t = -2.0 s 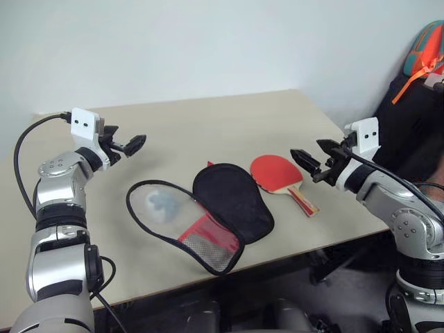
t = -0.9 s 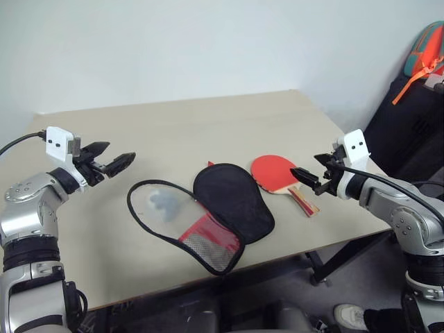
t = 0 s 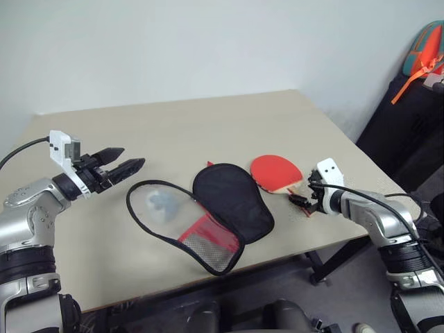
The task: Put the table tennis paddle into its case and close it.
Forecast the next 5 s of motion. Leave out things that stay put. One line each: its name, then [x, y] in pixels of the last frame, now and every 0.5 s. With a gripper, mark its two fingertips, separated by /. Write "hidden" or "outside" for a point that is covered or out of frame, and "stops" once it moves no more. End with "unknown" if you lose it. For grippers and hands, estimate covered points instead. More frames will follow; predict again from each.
red table tennis paddle: [281, 180] [278, 180] [273, 172] [237, 162] [228, 190] [221, 194] [215, 196] [218, 194] stops
red and black paddle case: [204, 214] [201, 215] [199, 215] [197, 216] [192, 217] [191, 217] [191, 217] [193, 216] stops
blue and white plush zipper charm: [162, 205] [159, 206] [157, 207] [154, 208] [150, 209] [148, 210] [149, 209] [150, 208] [151, 207] [152, 207] [155, 207]
left gripper: [145, 159]/[125, 148] [146, 159]/[126, 148] [150, 160]/[130, 149] [155, 162]/[136, 151] [155, 163]/[136, 152] [154, 163]/[135, 153] [154, 164]/[134, 153] [153, 164]/[134, 153] [153, 164]/[133, 153] [136, 173]/[121, 165] [113, 184]/[105, 181]
right gripper: [288, 197]/[307, 181] [287, 197]/[300, 185] [282, 190]/[291, 181] [249, 185]/[260, 177] [244, 207]/[252, 199] [237, 210]/[245, 202] [231, 211]/[238, 203] [233, 210]/[240, 202] [232, 208]/[241, 195] [257, 192]/[276, 173] [295, 176]/[314, 154]

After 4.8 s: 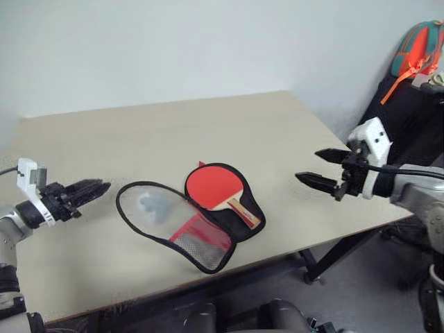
red table tennis paddle: [219, 194] [221, 193] [223, 193] [224, 193] [224, 193] [225, 193] [227, 193] [227, 193] [231, 193] stops
red and black paddle case: [195, 214] [197, 214] [199, 213] [205, 211] [217, 206] [230, 201] [232, 200] [232, 200] [237, 199] stops
blue and white plush zipper charm: [154, 207] [156, 206] [158, 206] [159, 206] [162, 206] [164, 205] [165, 205] [166, 204] [171, 202] [178, 199] [178, 196]
left gripper: [111, 184]/[103, 180] [116, 185]/[108, 182] [120, 186]/[113, 184] [141, 203]/[134, 201] [187, 202]/[180, 200] [234, 201]/[226, 199] [239, 220]/[232, 217] [239, 232]/[233, 229] [246, 228]/[240, 225] [255, 221]/[250, 217] [249, 222]/[245, 219]
right gripper: [295, 175]/[314, 153] [295, 177]/[313, 155] [296, 180]/[313, 157] [295, 181]/[311, 159] [293, 183]/[310, 161] [291, 184]/[308, 163] [288, 186]/[306, 165] [285, 188]/[303, 167] [283, 187]/[302, 167] [281, 183]/[300, 164] [280, 181]/[299, 161]

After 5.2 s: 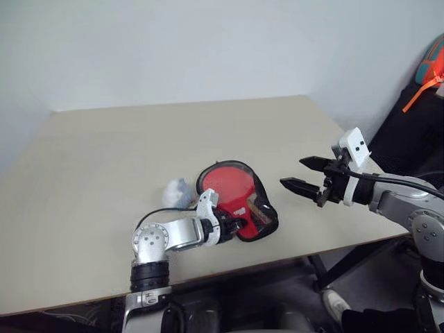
red table tennis paddle: [234, 194] [244, 211] [247, 223] [244, 226] [240, 228] [237, 230] stops
red and black paddle case: [237, 200] [245, 221] [247, 234] [244, 238] [241, 240] [238, 242] stops
blue and white plush zipper charm: [178, 195] [184, 194] [188, 198] [185, 200] [180, 202] [175, 204] [175, 204] [174, 205] [174, 205] [174, 205] [180, 209]
left gripper: [247, 223]/[243, 220] [250, 251]/[246, 248] [248, 267]/[244, 263] [231, 240]/[225, 236] [208, 204]/[200, 200] [185, 167]/[175, 164] [183, 179]/[174, 176] [185, 189]/[176, 187] [181, 191]/[173, 189] [175, 186]/[169, 185] [184, 194]/[177, 193]
right gripper: [280, 180]/[299, 160] [276, 181]/[294, 160] [273, 182]/[291, 161] [264, 180]/[282, 161] [254, 180]/[273, 162] [245, 180]/[265, 163] [237, 189]/[248, 180] [228, 200]/[232, 198] [225, 210]/[229, 207] stops

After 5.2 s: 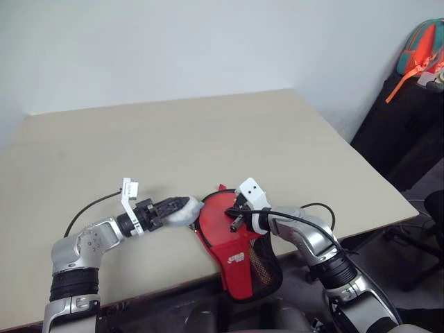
blue and white plush zipper charm: [182, 211] [185, 212] [187, 212] [185, 211] [183, 210] [182, 211] [181, 212] [180, 212] [181, 204] [184, 198] [185, 191]
left gripper: [189, 198]/[182, 198] [190, 198]/[183, 198] [189, 198]/[183, 198] [186, 194]/[180, 193] [189, 194]/[183, 192] [191, 199]/[185, 197] [189, 204]/[184, 202] [184, 206]/[182, 204] [183, 198]/[181, 195] [186, 191]/[185, 188] [188, 184]/[186, 181]
right gripper: [225, 212]/[229, 208] [224, 212]/[229, 209] [224, 213]/[228, 209] [224, 213]/[228, 210] [224, 213]/[228, 210] [224, 213]/[228, 210] [224, 213]/[228, 210] [224, 213]/[228, 210] [221, 213]/[225, 209] [218, 210]/[222, 206] [217, 208]/[220, 205]

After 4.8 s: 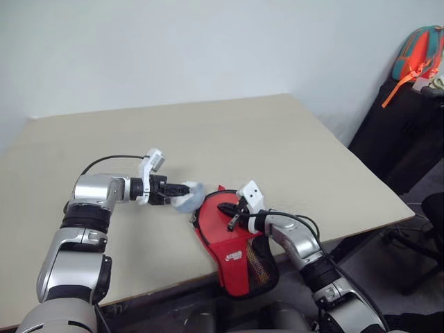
blue and white plush zipper charm: [187, 197] [182, 182] [194, 173] [211, 176] [229, 186] [241, 192] [241, 192] [241, 191] [240, 191] stops
left gripper: [190, 190]/[188, 187] [185, 175]/[183, 172] [194, 167]/[192, 164] [215, 171]/[212, 167] [235, 183]/[232, 177] [248, 191]/[244, 181] [250, 187]/[247, 175] [234, 195]/[230, 190] [220, 202]/[217, 199] [213, 207]/[210, 204] [214, 209]/[211, 206]
right gripper: [217, 207]/[221, 204] [216, 209]/[219, 206] [216, 210]/[220, 207] [219, 212]/[223, 209] [223, 215]/[226, 211] [232, 216]/[235, 213] [259, 212]/[262, 208] [267, 191]/[269, 188] [253, 189]/[261, 180] [239, 197]/[254, 178] [232, 196]/[248, 178]

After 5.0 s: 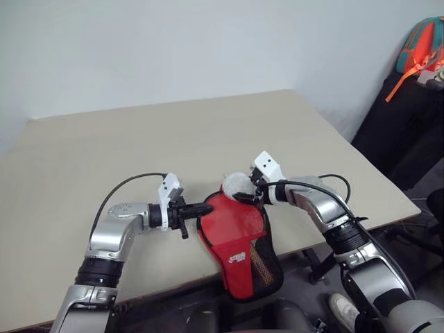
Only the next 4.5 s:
red table tennis paddle: [237, 231] [237, 231] [237, 231] [237, 231] [238, 231] [243, 230] stops
red and black paddle case: [239, 242] [239, 242] [239, 242] [239, 242] [239, 242] [245, 241] stops
blue and white plush zipper charm: [238, 188] [239, 182] [244, 177] [255, 171] [280, 191] [302, 216] [312, 254] [321, 291] [318, 289] hidden
left gripper: [214, 209]/[211, 206] [234, 210]/[232, 207] [240, 214]/[238, 212] [240, 214]/[238, 212] [241, 216]/[238, 213] [240, 216]/[237, 213] [241, 216]/[238, 213] [241, 216]/[239, 213] [242, 215]/[239, 212] [231, 221]/[222, 198]
right gripper: [232, 196]/[248, 178] [240, 183]/[245, 179] [245, 178]/[250, 174] [257, 172]/[261, 169] [283, 192]/[287, 188] [307, 219]/[312, 211] [318, 258]/[324, 246] [334, 297]/[338, 285] [330, 298]/[326, 271] [316, 234]/[318, 200]

